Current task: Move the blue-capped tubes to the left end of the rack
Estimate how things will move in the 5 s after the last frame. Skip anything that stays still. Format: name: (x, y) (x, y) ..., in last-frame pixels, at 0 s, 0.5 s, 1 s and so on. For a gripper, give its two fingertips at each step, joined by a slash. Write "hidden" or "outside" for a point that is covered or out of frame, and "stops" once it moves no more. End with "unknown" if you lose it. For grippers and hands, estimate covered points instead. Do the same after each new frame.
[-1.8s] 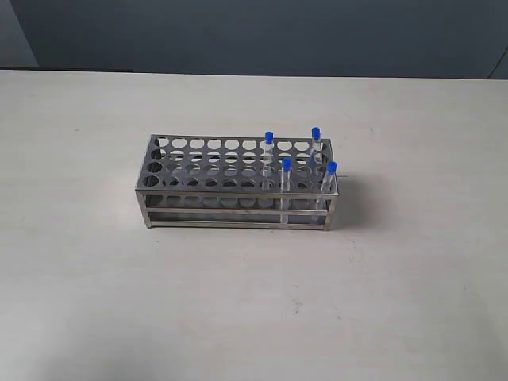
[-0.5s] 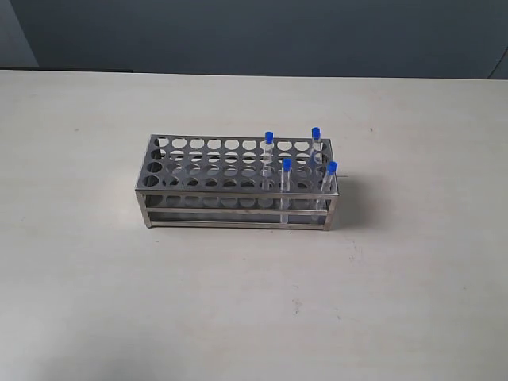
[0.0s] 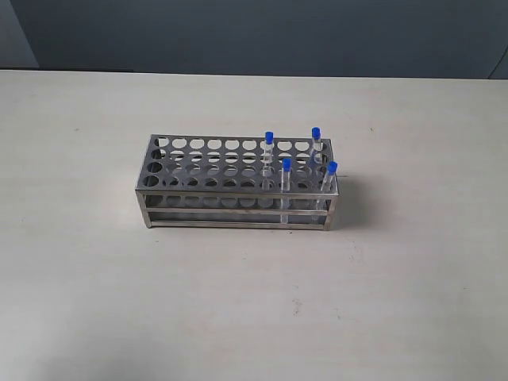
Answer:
blue-capped clear tube: (324, 192) (324, 192) (324, 192) (324, 193) (325, 195) (325, 194) (324, 196) (323, 196) (329, 172) (269, 108) (212, 111)
robot's right gripper: outside (489, 70)/(490, 70) (324, 150)/(348, 141) (314, 160)/(338, 153) (320, 168)/(324, 167) (324, 160)/(325, 160) (312, 168)/(338, 160) (316, 179)/(336, 174) (324, 166)/(334, 164) (263, 84)/(273, 79) (168, 97)/(176, 91)

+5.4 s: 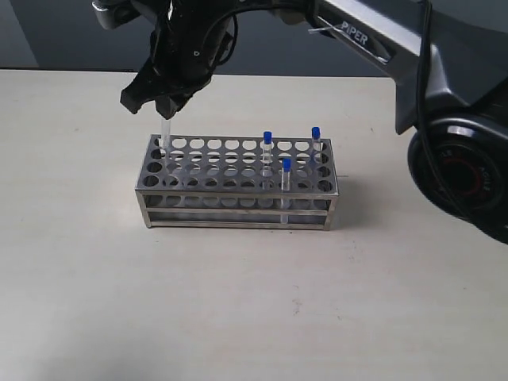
blue-capped clear tube: (166, 127) (159, 127) (159, 107) (163, 95) (173, 95) (173, 116) (176, 131) (177, 137) stops
robot's right gripper: (159, 117)/(167, 111) (153, 118)/(162, 112) (158, 128)/(166, 122) (152, 94)/(161, 88) (175, 102)/(184, 96) (167, 117)/(176, 111) (174, 140)/(183, 133) (176, 149)/(184, 142) (181, 138)/(189, 132) (183, 137)/(191, 129) (184, 148)/(192, 141)

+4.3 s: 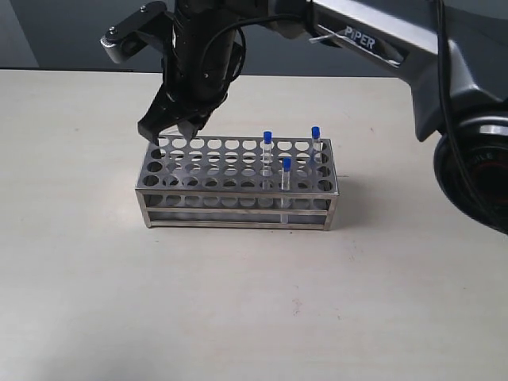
blue-capped clear tube: (180, 133) (180, 137) (180, 140) (180, 144) (183, 141) (163, 129) (179, 146) (186, 141) (179, 139) (179, 145) (179, 146)
robot's right gripper: (183, 136)/(190, 128) (181, 138)/(188, 131) (184, 149)/(192, 142) (181, 152)/(188, 145) (188, 150)/(196, 143) (160, 140)/(170, 133) (182, 157)/(191, 150) (188, 142)/(194, 134) (193, 133)/(196, 123) (199, 143)/(200, 134) (197, 141)/(198, 131)

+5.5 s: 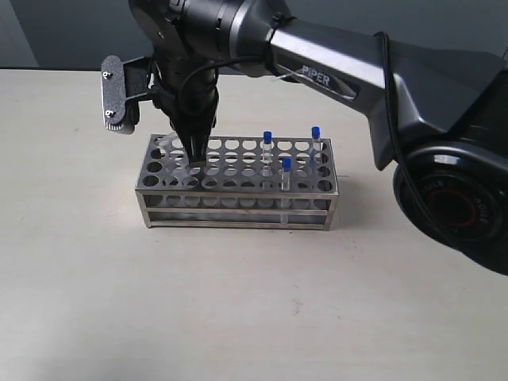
blue-capped clear tube: (178, 146) (167, 163) (156, 164) (162, 152) (166, 152) (163, 148) (162, 143) (162, 141) (163, 140) (164, 138) (165, 146)
robot's right gripper: (189, 139)/(188, 129) (146, 145)/(144, 135) (137, 151)/(139, 141) (153, 137)/(157, 128) (165, 138)/(170, 129) (150, 129)/(156, 121) (145, 121)/(152, 114) (150, 123)/(157, 117) (153, 116)/(161, 110) (159, 115)/(168, 110) (162, 128)/(170, 123)

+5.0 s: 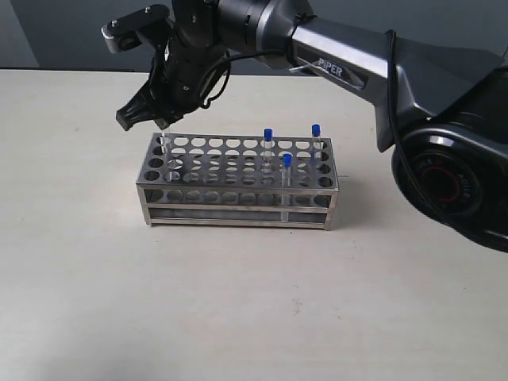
robot's right gripper: (162, 128)/(170, 123) (164, 139)/(179, 129) (172, 101)/(189, 90) (229, 69)/(248, 57) (287, 147)/(306, 138) (255, 174)/(292, 160) (265, 181)/(267, 181) (268, 155)/(273, 153) (295, 216)/(305, 208) (290, 184)/(311, 170) (267, 184)/(295, 165)

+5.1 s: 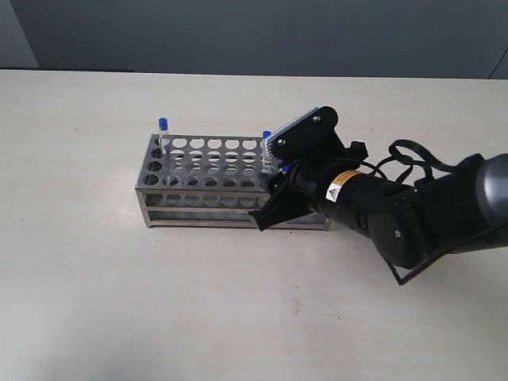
blue-capped clear tube: (286, 190) hidden hidden (278, 131) (239, 113) (183, 117) (161, 129) (162, 144) (163, 167) stops
robot's right gripper: (262, 181)/(290, 162) (268, 174)/(276, 168) (268, 140)/(276, 134) (263, 111)/(273, 105) (183, 79)/(193, 73) (134, 83)/(144, 77) (135, 93)/(145, 88) (138, 111)/(147, 106) (146, 146)/(160, 138) (125, 123)/(156, 108) (180, 112)/(198, 102)

